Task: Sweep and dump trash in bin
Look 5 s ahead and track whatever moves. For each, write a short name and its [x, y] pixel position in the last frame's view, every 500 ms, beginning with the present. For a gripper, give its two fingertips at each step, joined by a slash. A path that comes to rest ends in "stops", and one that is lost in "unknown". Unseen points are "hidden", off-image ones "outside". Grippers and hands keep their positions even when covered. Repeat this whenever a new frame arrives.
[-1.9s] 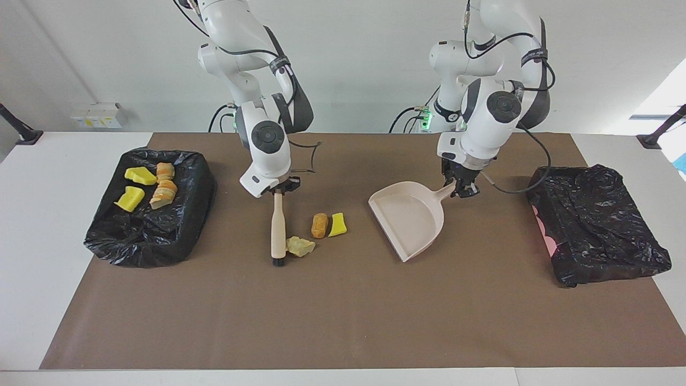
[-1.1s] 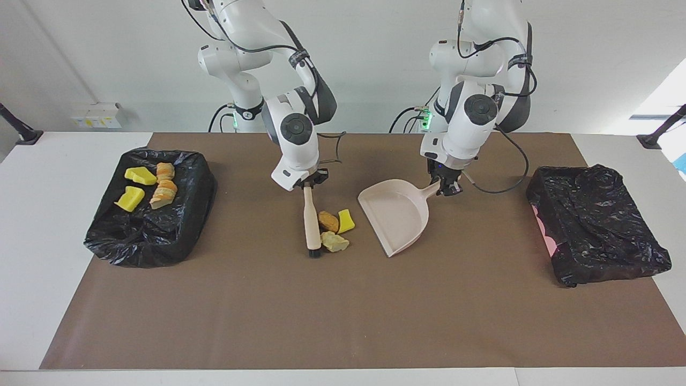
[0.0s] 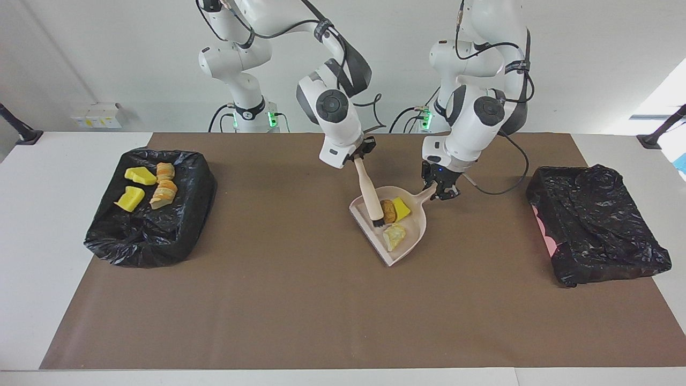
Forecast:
beige hand brush: [368, 191] [351, 182] [351, 171] [369, 162] stops
beige dustpan: [390, 223] [395, 230] [440, 233] [534, 224] [591, 210] [625, 199] [639, 191] [643, 192] [647, 198] [636, 211] [604, 221]
small brown bread piece: [388, 211] [391, 218] [430, 223] [518, 217] [572, 203] [605, 193] [580, 196] [558, 199] [558, 199] [558, 199] hidden
yellow sponge piece: [401, 209] [404, 215] [443, 217] [527, 208] [581, 195] [617, 184] [615, 184] [603, 189] [590, 203] [575, 214] hidden
croissant with pale underside: [394, 237] [402, 244] [452, 250] [553, 243] [609, 226] [639, 214] [610, 222] [585, 229] [585, 229] [585, 229] hidden
robot's left gripper: [426, 192]/[432, 199] [429, 197]/[437, 204] [476, 195]/[487, 201] [551, 174]/[562, 179] [606, 159]/[619, 163] [657, 146]/[671, 150] [675, 140]/outside outside outside [682, 155]/outside [625, 165]/[642, 170]
robot's right gripper: [354, 160]/[361, 157] [330, 142]/[338, 140] [345, 135]/[353, 134] [366, 138]/[373, 138] [363, 141]/[378, 141] [351, 147]/[378, 147] [310, 163]/[340, 164] [261, 176]/[294, 180] [196, 172]/[233, 172] [157, 152]/[197, 153] [148, 146]/[186, 149]

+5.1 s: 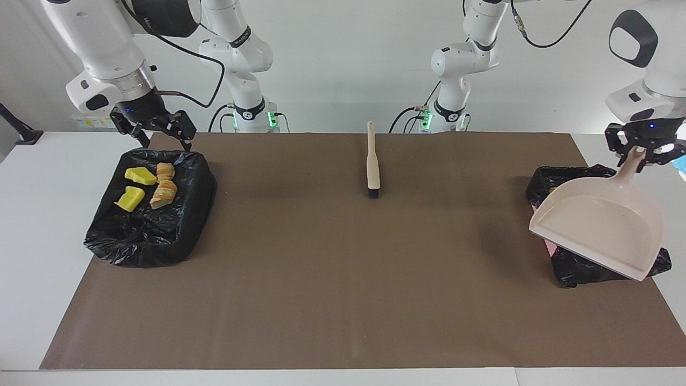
beige dustpan: [600, 222] [532, 230] [518, 233] [436, 248] [365, 263] stops
robot's left gripper: [615, 165]/[632, 169] [517, 176]/[531, 178] [432, 191]/[445, 193] [368, 213]/[379, 214] [362, 223]/[372, 225] [360, 224]/[370, 225] [361, 226]/[389, 227] [413, 229]/[444, 224] [472, 206]/[507, 204] [490, 158]/[525, 154] [497, 151]/[529, 146]
robot's right gripper: [149, 145]/[188, 149] [150, 141]/[189, 144] [153, 139]/[192, 142] [160, 123]/[199, 126] [164, 119]/[204, 121] [163, 117]/[202, 119] stops

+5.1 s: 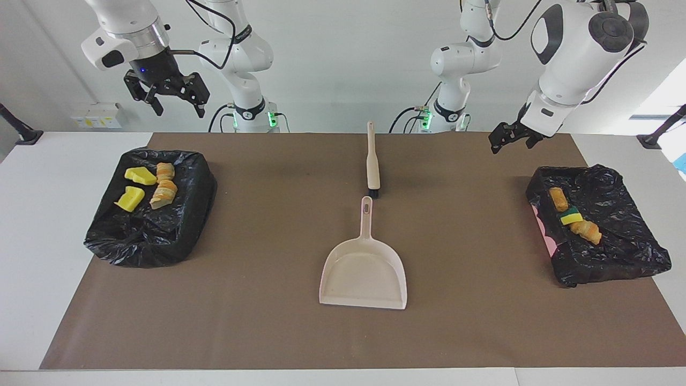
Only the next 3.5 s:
robot's left gripper: [499, 148]/[531, 143] [510, 132]/[544, 128] [525, 132]/[561, 129] stops

